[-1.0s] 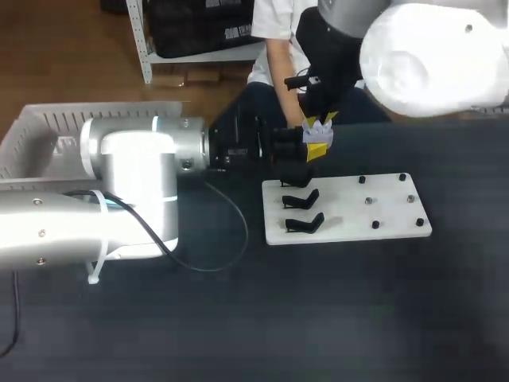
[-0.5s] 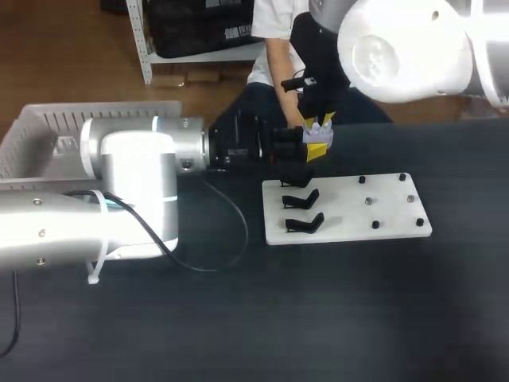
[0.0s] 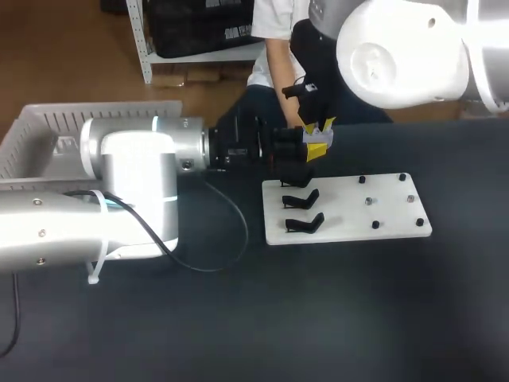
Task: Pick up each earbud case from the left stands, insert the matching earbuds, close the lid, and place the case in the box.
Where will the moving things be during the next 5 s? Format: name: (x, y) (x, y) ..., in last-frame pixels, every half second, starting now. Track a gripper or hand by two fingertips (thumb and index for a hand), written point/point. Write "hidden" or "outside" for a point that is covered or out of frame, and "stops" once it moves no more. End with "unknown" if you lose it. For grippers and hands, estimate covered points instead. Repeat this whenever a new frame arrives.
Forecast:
robot's right gripper: (313, 131)/(321, 129) (313, 129)/(321, 126) (312, 130)/(320, 127) (311, 132)/(319, 129) (310, 134)/(318, 131) (311, 136)/(318, 133) (309, 136)/(320, 132) (306, 134)/(321, 129) (305, 109)/(323, 105) (314, 112)/(331, 109) (320, 124)/(338, 121)

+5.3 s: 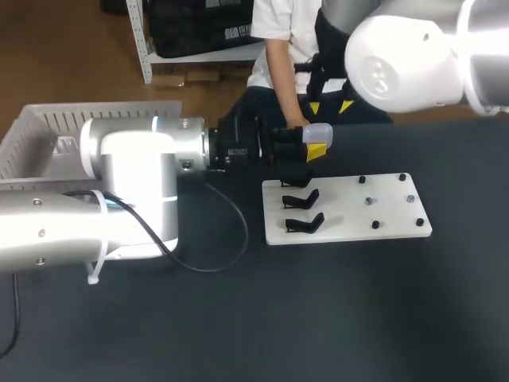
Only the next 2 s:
purple earbud case: (318, 137) (274, 122) (197, 110) (151, 125) (142, 157)
hand on the left: (312, 127)/(307, 135) (311, 126)/(307, 134) (328, 100)/(331, 119) (338, 49)/(343, 60) (342, 53)/(349, 65)
hand on the right: outside (350, 41)/(347, 49) (338, 40)/(332, 45) (346, 45)/(339, 54) (342, 61)/(333, 71)
robot's left gripper: (322, 139)/(325, 147) (283, 123)/(285, 132) (203, 111)/(207, 119) (147, 120)/(151, 129) (140, 137)/(147, 150)
robot's right gripper: (320, 109)/(341, 108) (334, 83)/(371, 87) (337, 92)/(393, 101) (335, 89)/(392, 101) (326, 92)/(383, 103)

